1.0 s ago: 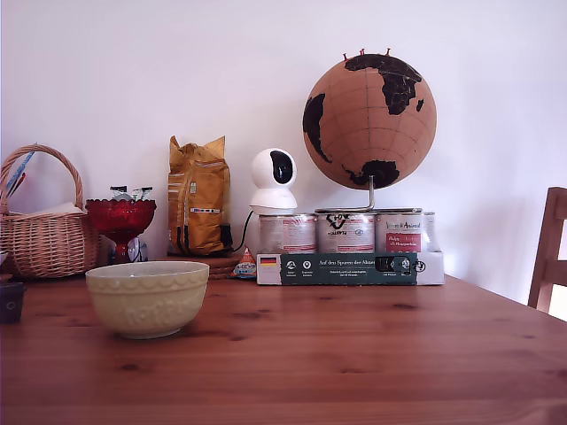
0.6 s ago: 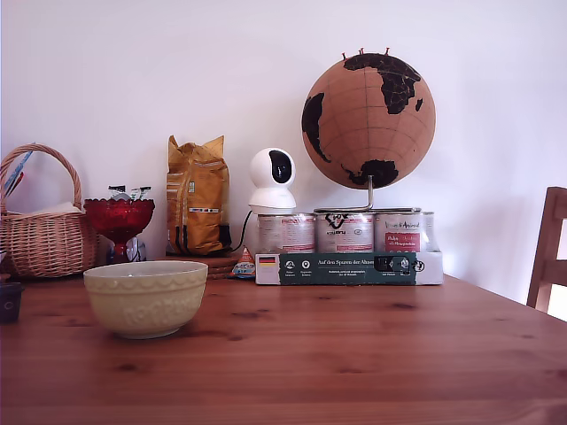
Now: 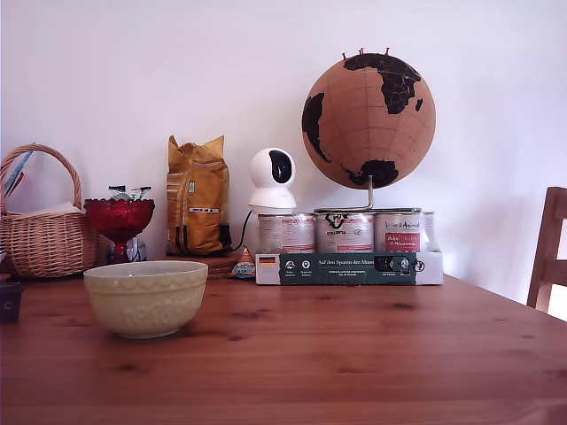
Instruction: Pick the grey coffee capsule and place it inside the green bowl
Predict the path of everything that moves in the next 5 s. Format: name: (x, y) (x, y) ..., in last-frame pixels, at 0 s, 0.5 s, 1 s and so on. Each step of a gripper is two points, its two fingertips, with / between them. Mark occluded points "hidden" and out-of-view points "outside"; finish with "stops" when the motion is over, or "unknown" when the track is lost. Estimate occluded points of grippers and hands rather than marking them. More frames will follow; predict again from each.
grey coffee capsule: (6, 303) (6, 303) (6, 303) (5, 302) (30, 280) (68, 244) (128, 199) (142, 244) (142, 291) hidden hidden
gripper: outside outside outside/(39, 251) outside/(34, 300) (6, 297)/(33, 294) (71, 239)/(88, 228) (147, 198)/(160, 189) (148, 221)/(164, 218) (148, 223)/(173, 215) (79, 115)/(87, 114) outside

